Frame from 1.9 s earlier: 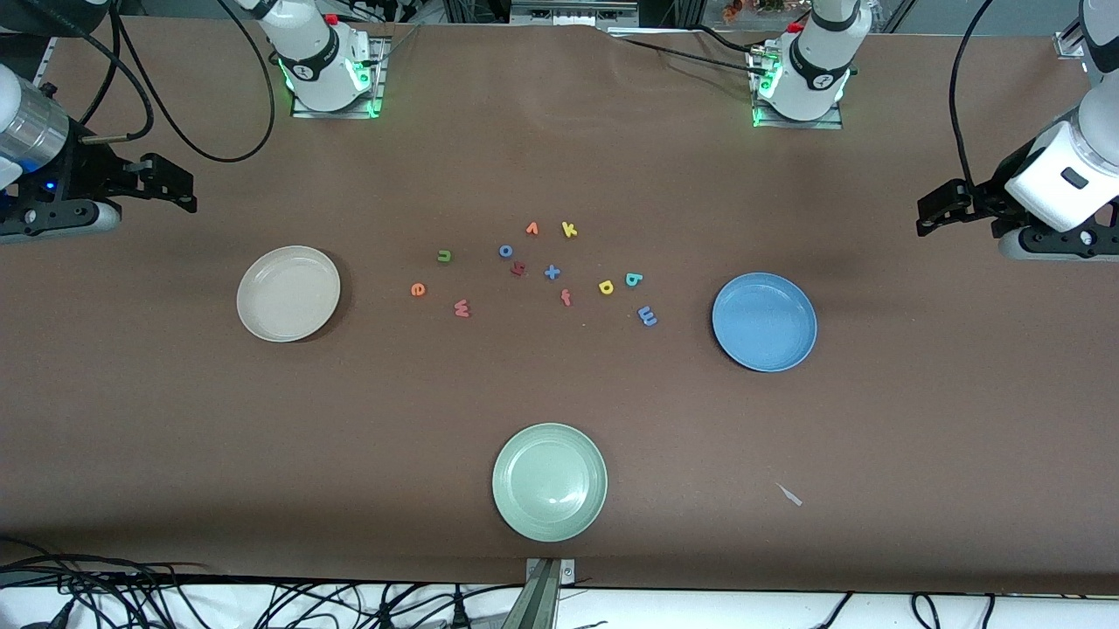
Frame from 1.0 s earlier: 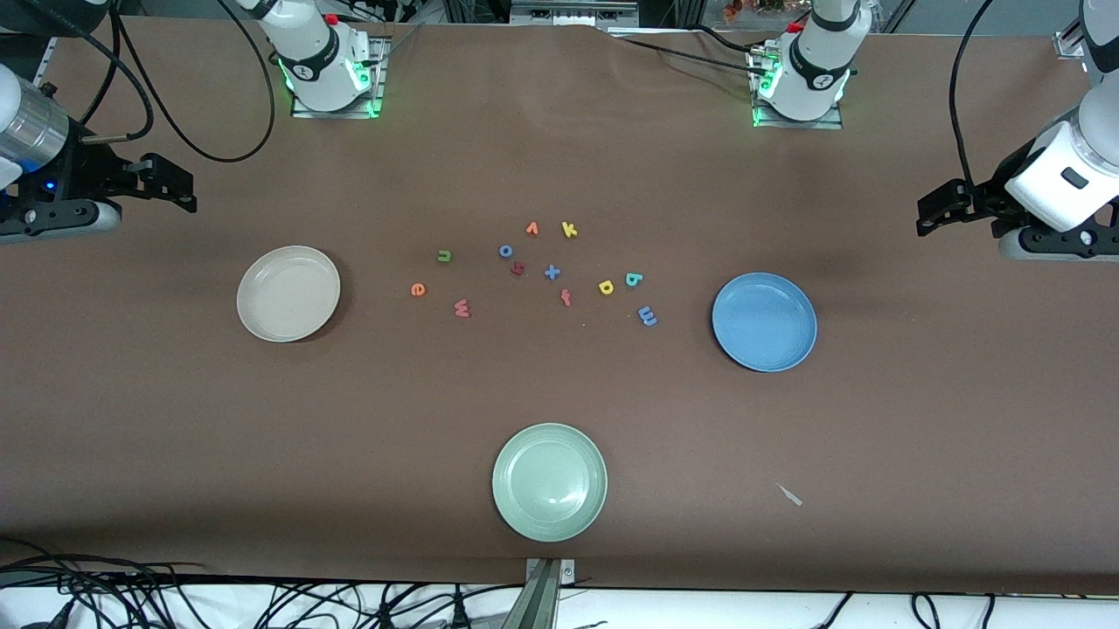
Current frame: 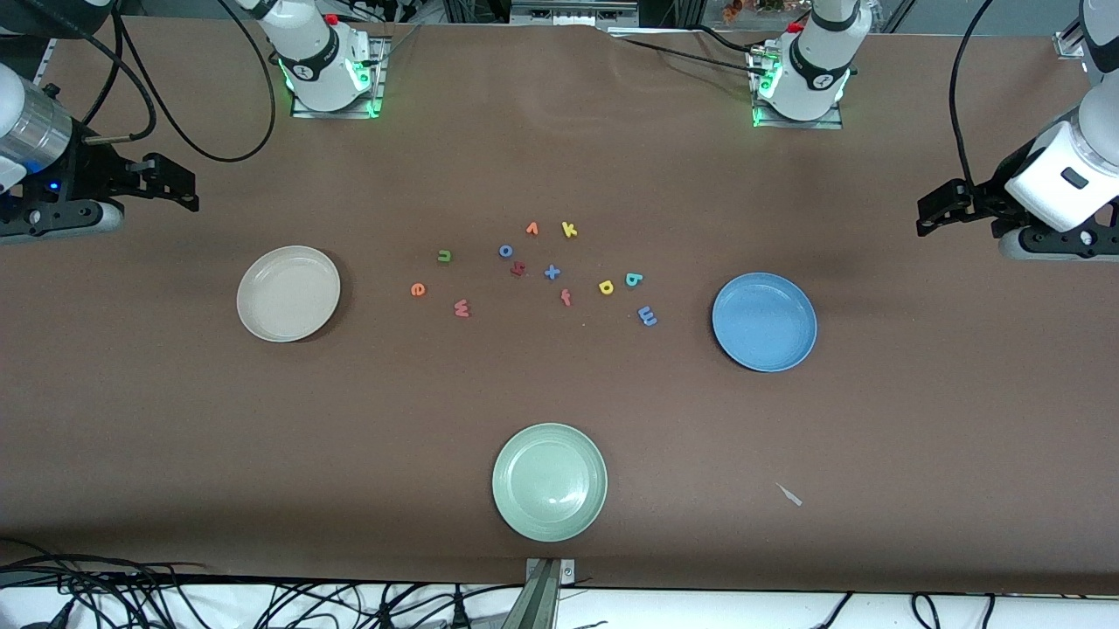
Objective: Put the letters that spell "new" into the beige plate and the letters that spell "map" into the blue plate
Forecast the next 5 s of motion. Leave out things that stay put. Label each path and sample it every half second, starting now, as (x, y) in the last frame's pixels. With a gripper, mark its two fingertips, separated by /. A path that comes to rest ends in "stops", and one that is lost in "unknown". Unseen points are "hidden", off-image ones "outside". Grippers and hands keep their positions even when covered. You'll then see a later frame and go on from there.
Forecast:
red letter w: (462, 309) (462, 309) (462, 309) (462, 309) (462, 309) (462, 309) (462, 309) (461, 310) (457, 312) (453, 314) (405, 306)
robot's left gripper: (921, 229)/(990, 230) (921, 229)/(990, 230) (921, 229)/(990, 231) (921, 229)/(990, 231) (910, 231)/(978, 234) (813, 257)/(872, 267) (684, 307)/(736, 303) (621, 320)/(664, 303) (623, 316)/(661, 302) (637, 312)/(648, 308) (675, 323)/(688, 319)
robot's right gripper: (126, 213)/(193, 205) (134, 216)/(201, 208) (210, 248)/(269, 234) (322, 291)/(374, 278) (392, 310)/(439, 302) (431, 302)/(474, 298) (436, 308)/(473, 304) (445, 309)/(467, 307) (450, 308)/(470, 306) (452, 310)/(464, 308) (397, 306)/(411, 304)

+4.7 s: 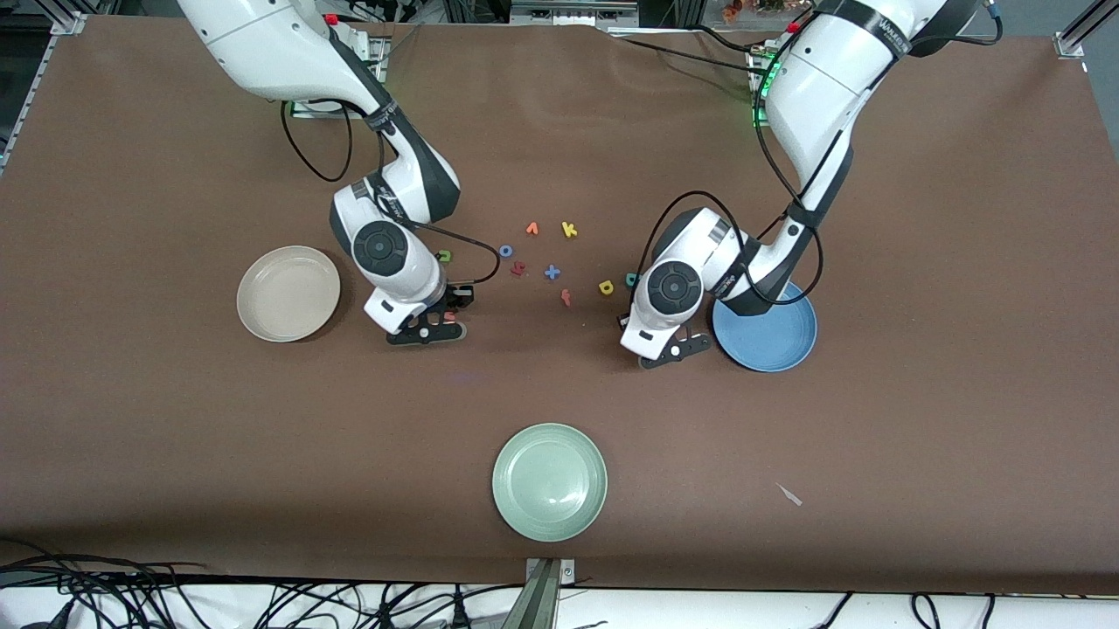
red letter w: (451, 314) (376, 301) (306, 288) stops
robot's left gripper: (643, 318)/(654, 314) (719, 327)/(733, 324) (739, 316)/(764, 315) (696, 317)/(745, 321) (625, 264)/(670, 275) (622, 261)/(660, 285) (621, 263)/(651, 294) (624, 263)/(646, 288) (632, 271)/(640, 281) (681, 289)/(689, 301) (751, 311)/(760, 325)
robot's right gripper: (439, 310)/(452, 308) (363, 302)/(377, 299) (293, 283)/(306, 280) (278, 282)/(304, 275) (315, 284)/(360, 275) (365, 285)/(410, 281) (389, 288)/(430, 287) (394, 291)/(428, 290) (403, 292)/(433, 291) (408, 292)/(430, 291) (413, 291)/(426, 290)

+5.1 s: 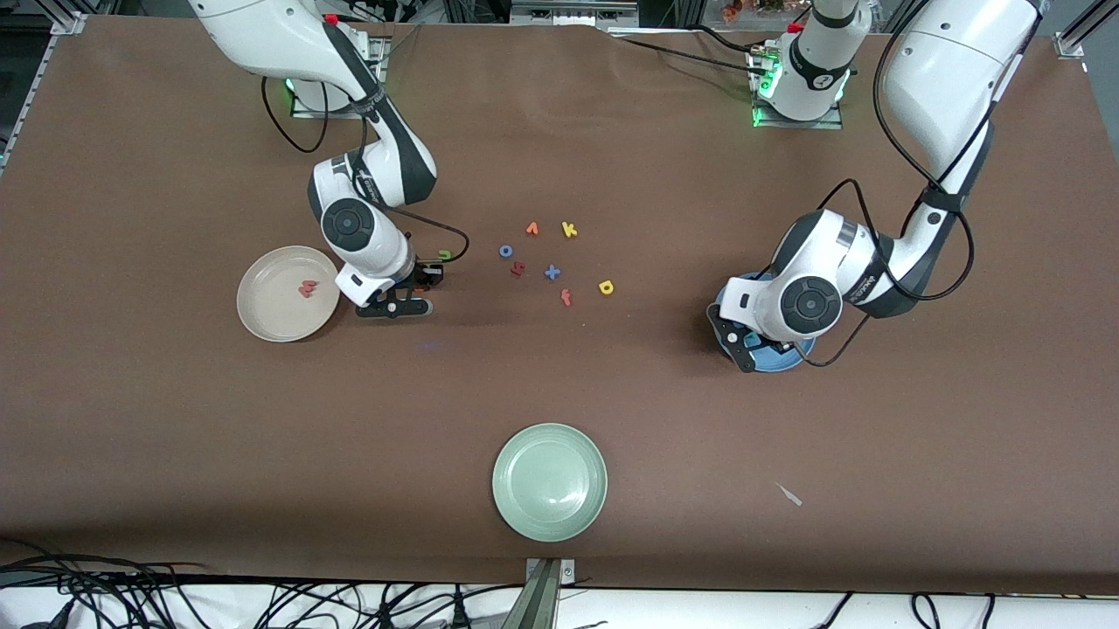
orange letter e: (418, 288) hidden (307, 281) (306, 281) hidden (306, 281) stops
robot's left gripper: (750, 308)/(762, 327) (708, 289)/(737, 326) (639, 268)/(682, 288) (575, 251)/(620, 251) (591, 281)/(629, 276) (592, 285)/(622, 281) (599, 284)/(612, 282) (611, 290)/(624, 289) (694, 302)/(708, 305) (759, 300)/(772, 305) (759, 291)/(789, 305)
robot's right gripper: (412, 288)/(425, 287) (344, 286)/(358, 284) (295, 279)/(308, 275) (287, 279)/(326, 270) (348, 265)/(394, 261) (402, 250)/(446, 251) (415, 248)/(457, 249) (419, 252)/(458, 252) (425, 255)/(455, 255) stops

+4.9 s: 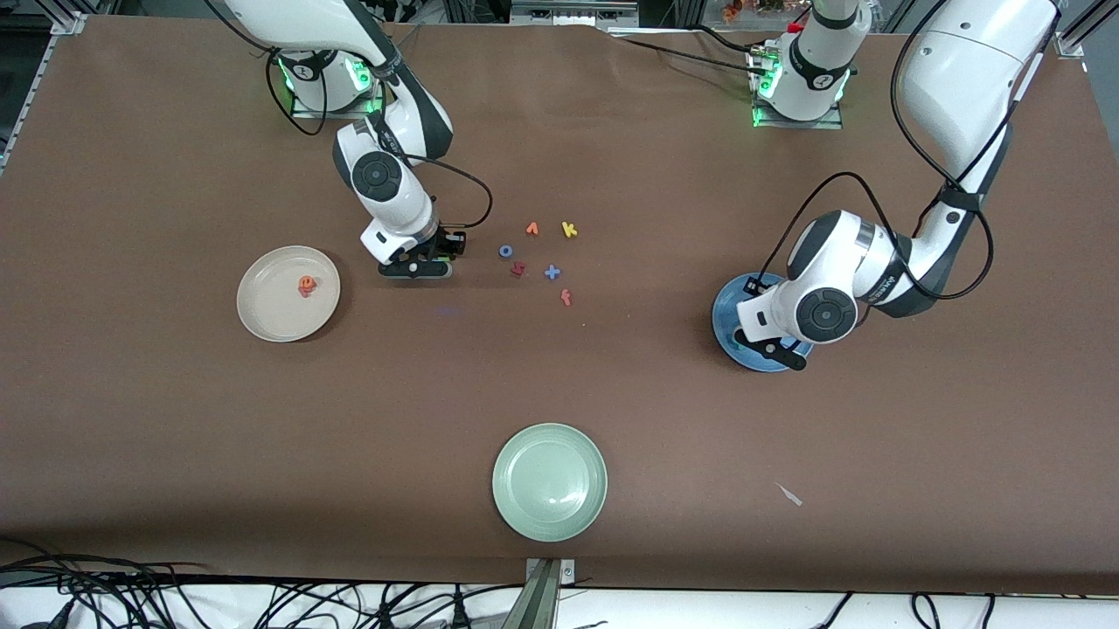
green letter n: (444, 257) (444, 257) (444, 257) (444, 257) hidden hidden (322, 288) stops
robot's left gripper: (762, 291)/(786, 303) (754, 300)/(801, 323) (792, 297)/(850, 323) (870, 279)/(937, 296) (892, 256)/(962, 263) (899, 240)/(969, 244) stops
robot's right gripper: (429, 256)/(452, 256) (433, 256)/(453, 256) (438, 256)/(451, 256) (438, 256)/(451, 256) (358, 278)/(372, 275) (309, 286)/(321, 283) (288, 288)/(330, 279) (271, 276)/(322, 262) (246, 250)/(301, 234) (185, 223)/(250, 205) (128, 198)/(196, 187)

